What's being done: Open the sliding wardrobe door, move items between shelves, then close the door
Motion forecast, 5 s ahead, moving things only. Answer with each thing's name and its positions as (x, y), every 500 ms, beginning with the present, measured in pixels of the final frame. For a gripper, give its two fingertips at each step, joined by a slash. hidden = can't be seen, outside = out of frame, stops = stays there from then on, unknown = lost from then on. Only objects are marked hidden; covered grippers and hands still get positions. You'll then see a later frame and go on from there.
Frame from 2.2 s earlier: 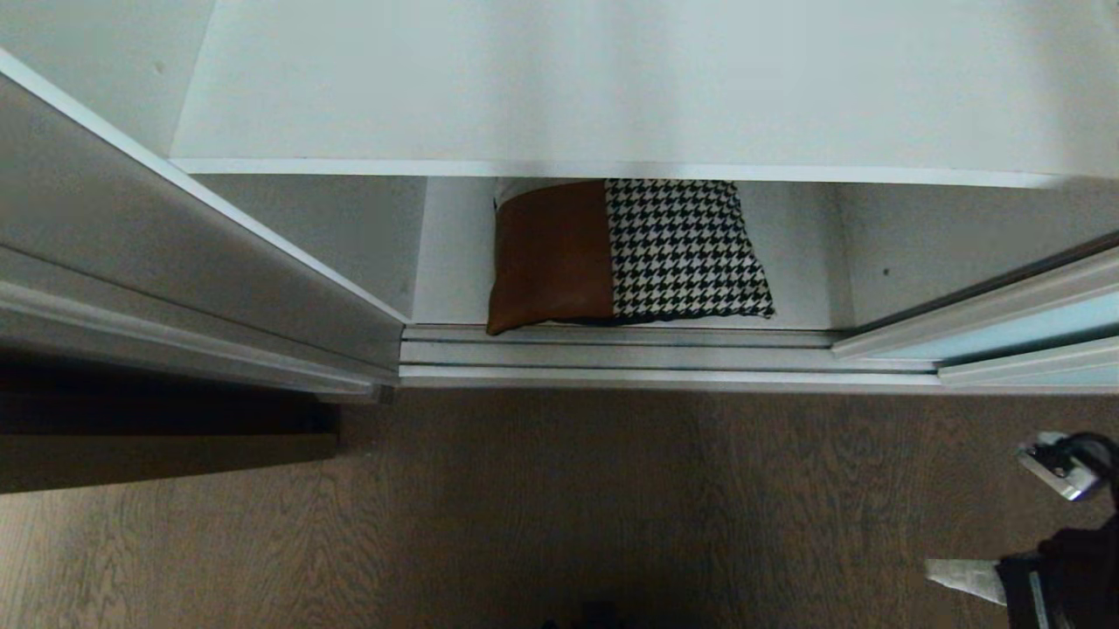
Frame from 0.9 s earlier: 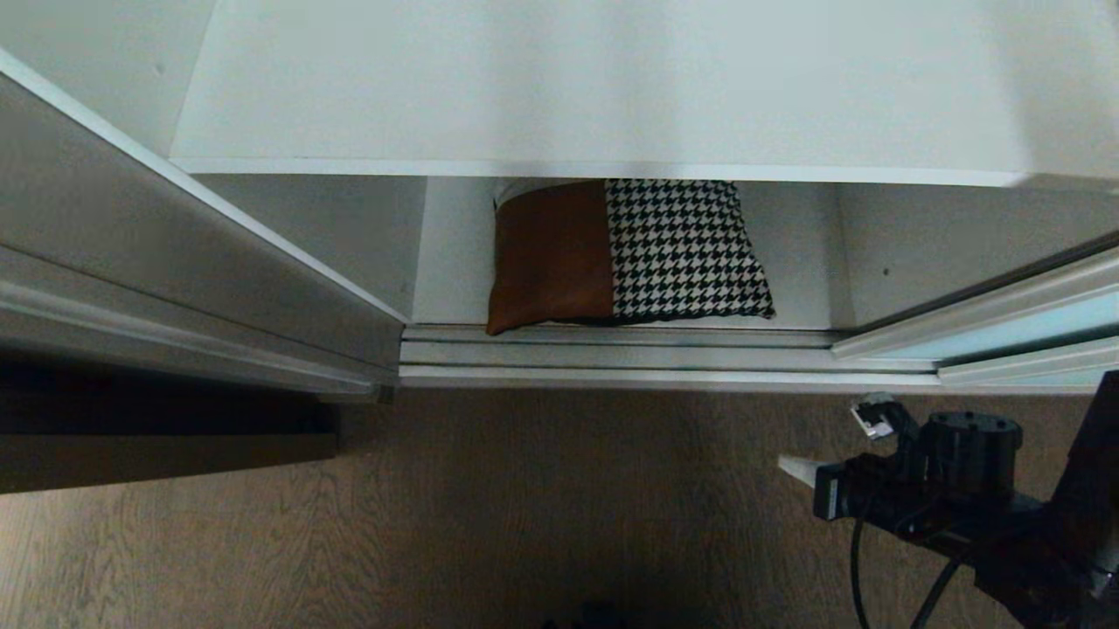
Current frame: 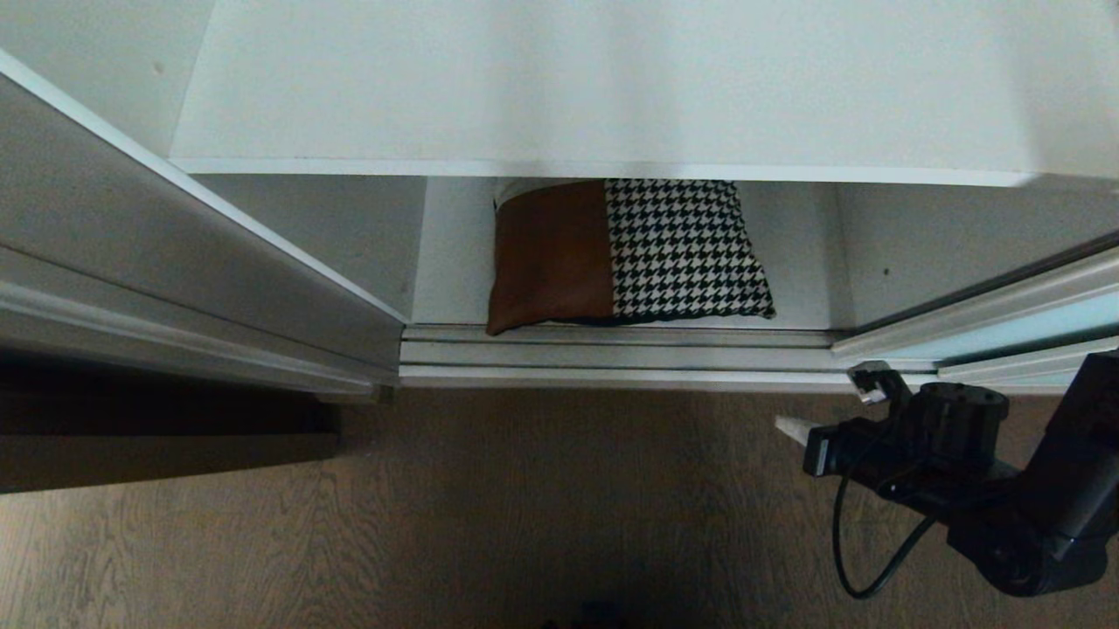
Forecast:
robot's right gripper: (784, 435)/(785, 435) (780, 417)/(781, 417) (765, 411)/(776, 410) (743, 393)/(779, 390) (721, 365)/(764, 366) (718, 331)/(763, 335) (708, 317)/(751, 325) (726, 298)/(769, 305) (728, 288)/(770, 298) (728, 269)/(767, 284) (715, 273)/(754, 289)

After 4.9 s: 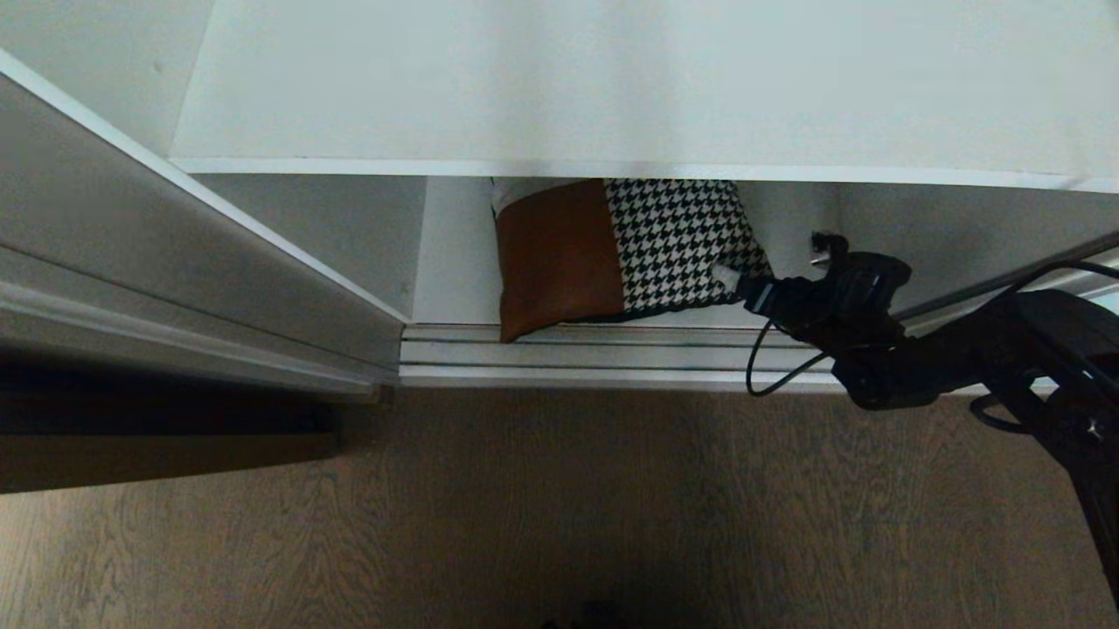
brown and houndstooth patchwork cushion: (622, 220) (623, 221) (624, 222) (640, 235) (652, 260) (664, 277) (669, 284) (673, 290) stops
robot's left gripper: outside outside outside outside outside outside outside outside outside (349, 610)/(350, 610) (433, 504)/(434, 504)
robot's right gripper: (717, 272)/(756, 288) (721, 274)/(743, 283) (731, 283)/(734, 284) (749, 310)/(753, 312) (757, 361)/(760, 362) (771, 384)/(775, 385) (785, 393)/(790, 394) (789, 397)/(794, 398) (783, 401)/(787, 402) (773, 405)/(777, 406) (770, 410)/(774, 410)

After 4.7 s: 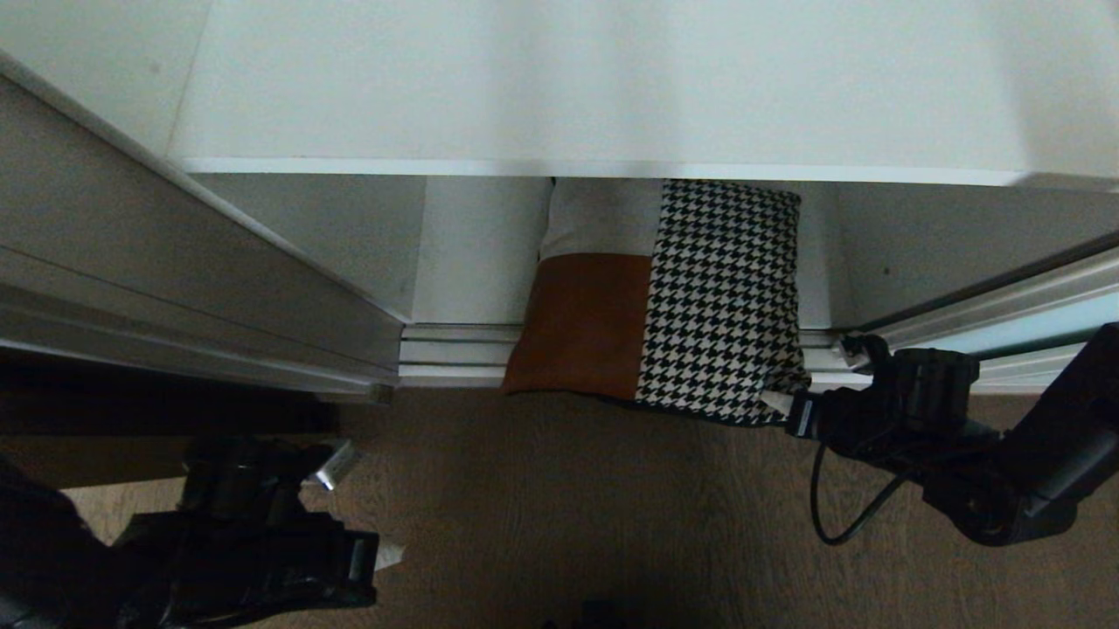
brown and houndstooth patchwork cushion: (664, 292) (669, 299) (673, 306) (678, 306) (682, 306) (684, 310) (683, 311) (681, 310) (679, 309) (692, 324) (708, 342)
robot's left gripper: (393, 558)/(394, 558) (453, 482)/(454, 482) (468, 443)/(490, 442) (481, 408)/(520, 398) (503, 379)/(549, 368) (523, 370)/(574, 358) (529, 368)/(574, 360) (543, 352)/(545, 351) (534, 351)/(537, 350) (524, 333)/(527, 332) (528, 311)/(531, 310)
robot's right gripper: (769, 407)/(773, 407) (781, 416)/(785, 416) (776, 426)/(780, 427) (775, 431)/(779, 431) (773, 431)/(777, 432) (774, 437)/(778, 437) (773, 437)/(777, 438) (771, 437)/(775, 438) (774, 434)/(778, 435) (792, 421)/(796, 422) (825, 406)/(829, 406)

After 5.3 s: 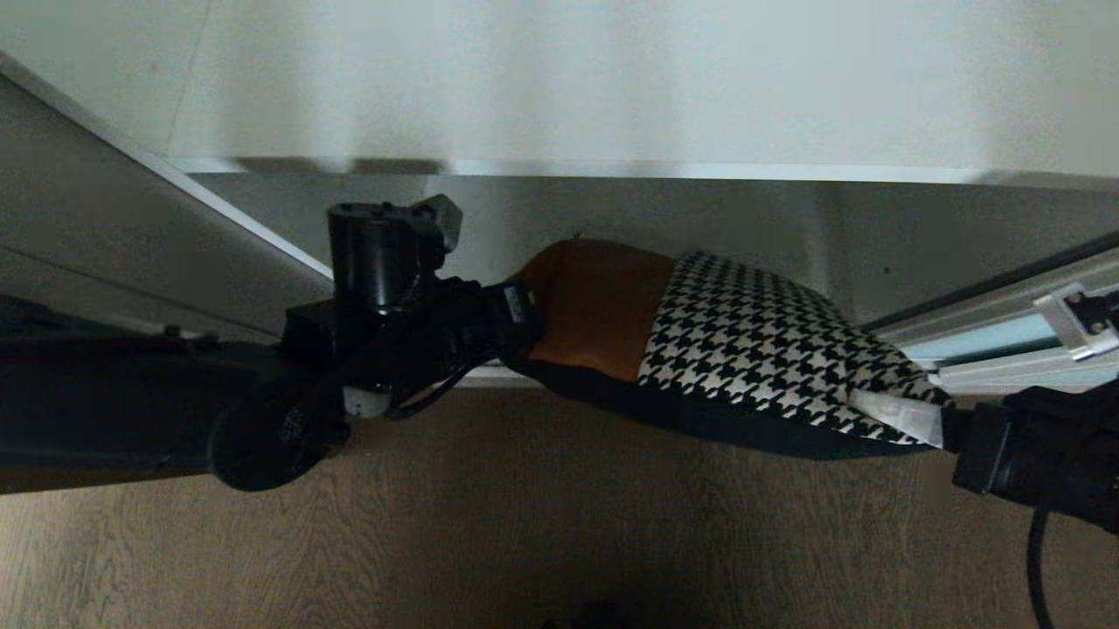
brown and houndstooth patchwork cushion: (717, 351) (750, 393) (782, 436) (813, 476) (814, 483) (820, 491) (829, 498) (829, 494) (829, 490) (835, 482) (837, 480)
robot's left gripper: (521, 303)/(525, 302) (509, 299)/(513, 299) (499, 313)/(504, 313) (561, 388)/(567, 390) (564, 400)/(571, 402) (567, 417)/(573, 420) (584, 405)/(591, 407) (590, 418)/(597, 420) (582, 415)/(588, 417) (596, 397)/(603, 399) (596, 386)/(603, 387)
robot's right gripper: (860, 406)/(864, 406) (965, 431)/(967, 431) (1107, 519)/(1106, 517) outside outside outside outside outside stops

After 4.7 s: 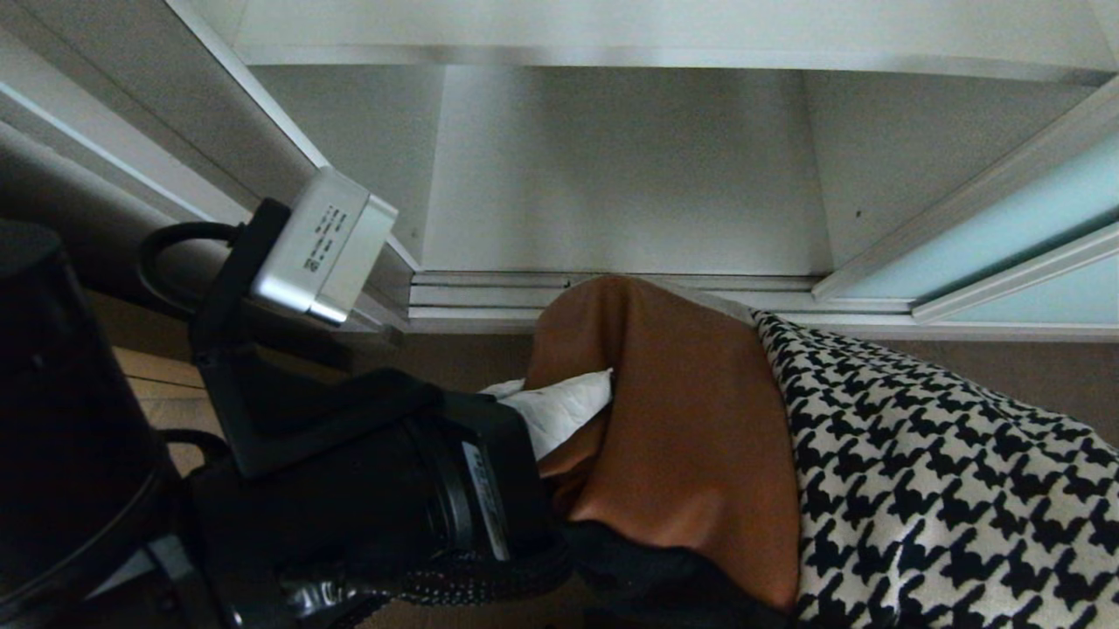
brown and houndstooth patchwork cushion: (837, 479) (837, 480) (834, 479) (834, 487) (837, 494) (837, 503) (837, 510) (839, 516) (844, 517) (842, 514) (828, 469)

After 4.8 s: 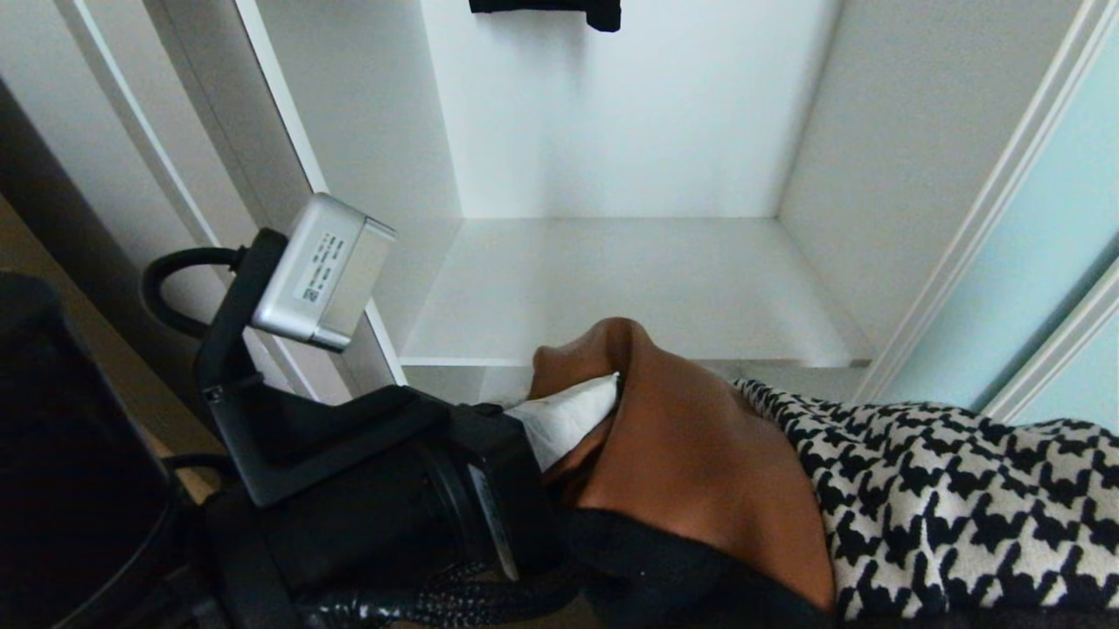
brown and houndstooth patchwork cushion: (837, 512) (813, 404) (779, 302) (681, 237) (642, 225) (630, 257) (619, 267) (610, 257) stops
robot's left gripper: (602, 392)/(608, 393) (575, 305)/(581, 305) (541, 223)/(546, 222) (517, 199)/(521, 198) (510, 179)/(514, 177) (523, 277)/(526, 276) (512, 295)/(515, 294) (489, 274)/(492, 273) (470, 292)/(495, 287) (454, 273)/(504, 261) (451, 257)/(519, 243)
robot's right gripper: outside outside (959, 223)/(960, 228) (817, 157)/(820, 161) (756, 149)/(759, 152) (729, 271)/(732, 272) (719, 290)/(722, 292) (720, 269)/(724, 270) (718, 286)/(722, 287) (709, 286)/(729, 291) (712, 278)/(749, 287)

